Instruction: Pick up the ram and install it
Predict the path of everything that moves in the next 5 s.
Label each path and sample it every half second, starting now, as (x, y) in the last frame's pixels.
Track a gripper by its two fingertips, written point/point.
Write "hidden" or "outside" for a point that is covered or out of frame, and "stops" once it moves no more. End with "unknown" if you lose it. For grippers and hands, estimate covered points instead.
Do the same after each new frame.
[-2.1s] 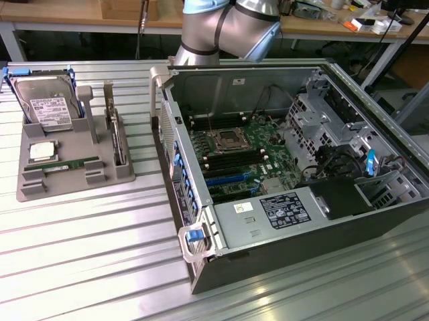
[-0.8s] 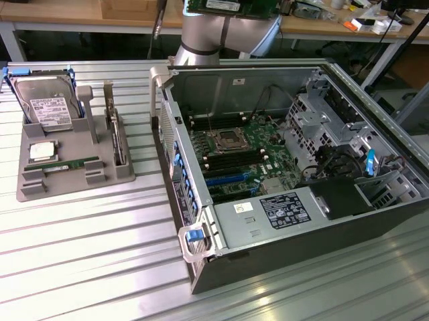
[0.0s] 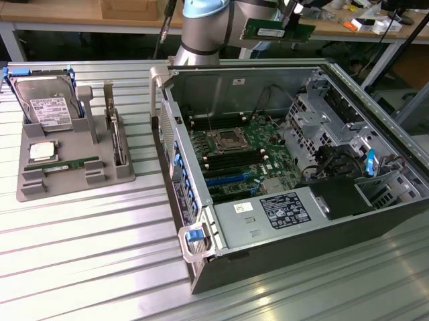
green RAM stick: (279, 31) (289, 44) (296, 55) (302, 64) (305, 68) (311, 69) (310, 71) (308, 74) (307, 78) (304, 79) (302, 80)
gripper: (284, 25)/(285, 26) (295, 41)/(296, 42) (304, 53)/(304, 53) (308, 62)/(309, 63) (310, 64)/(311, 64) (318, 64)/(319, 65) (316, 67)/(317, 67) (312, 72)/(313, 73) stops

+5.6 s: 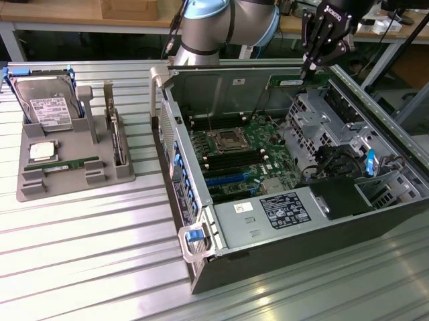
green RAM stick: (298, 82) (295, 86) (294, 90) (293, 93) (291, 95) (289, 98) (287, 100) (286, 102) (285, 104) (284, 106) (283, 108)
gripper: (304, 76)/(305, 77) (301, 82)/(301, 82) (299, 86)/(299, 86) (297, 89)/(298, 89) (296, 91)/(296, 92) (294, 94)/(294, 95) (292, 95)/(293, 96) (291, 98)/(292, 98) (290, 100)/(290, 101) (289, 102)/(289, 103) (288, 104)/(289, 105)

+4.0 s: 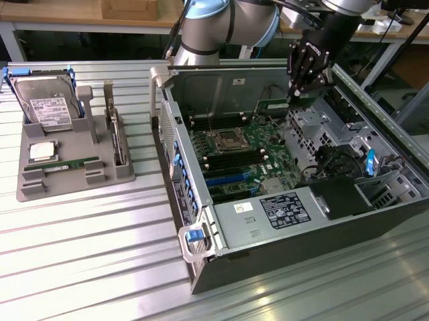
green RAM stick: (285, 104) (284, 106) (283, 108) (282, 111) (282, 112) (281, 114) (280, 115) (279, 117) (279, 118) stops
gripper: (290, 100)/(290, 101) (289, 102)/(289, 103) (288, 104)/(289, 105) (287, 106)/(287, 107) (286, 108)/(287, 109) (285, 109)/(286, 110) (285, 111)/(285, 111) (284, 112)/(285, 113) (283, 113)/(284, 114) stops

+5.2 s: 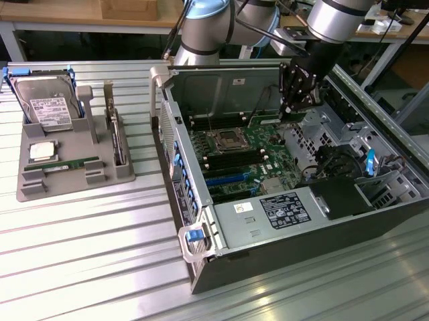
green RAM stick: (277, 120) (276, 122) (275, 123) (274, 124) (273, 126) (273, 127) (272, 128) (272, 129) (271, 130) stops
gripper: (282, 116)/(282, 117) (281, 117)/(281, 118) (280, 119)/(280, 120) (279, 121)/(279, 121) (278, 122)/(279, 123) (278, 123)/(278, 124) (277, 125)/(278, 125) (277, 126)/(277, 126) (276, 127)/(277, 127) stops

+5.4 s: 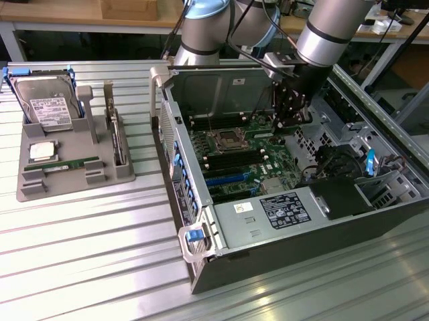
green RAM stick: (269, 133) (268, 134) (268, 135) (267, 136) (266, 137) (265, 138) (264, 139) (263, 140) (257, 143) (251, 145) (242, 152)
gripper: (275, 130)/(275, 131) (274, 131)/(274, 132) (273, 132)/(274, 132) (272, 133)/(273, 134) (272, 134)/(272, 134) (271, 135)/(271, 136) (270, 136)/(270, 137) (268, 137)/(269, 138) (262, 139)/(263, 140) (256, 141)/(256, 142) (249, 148)/(250, 149)

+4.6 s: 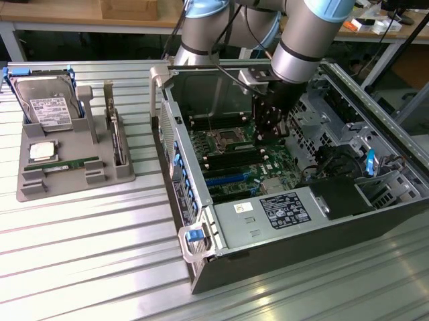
green RAM stick: (250, 145) (242, 152) (239, 154) (237, 156) (236, 157) stops
gripper: (255, 142)/(255, 143) (247, 149)/(248, 149) (245, 151)/(246, 151) (244, 152)/(244, 153) (243, 153)/(243, 154) (243, 154)/(243, 155) (243, 155)/(243, 155) (242, 155)/(243, 156) (242, 153)/(244, 157) (246, 150)/(247, 150) (260, 148)/(260, 148)

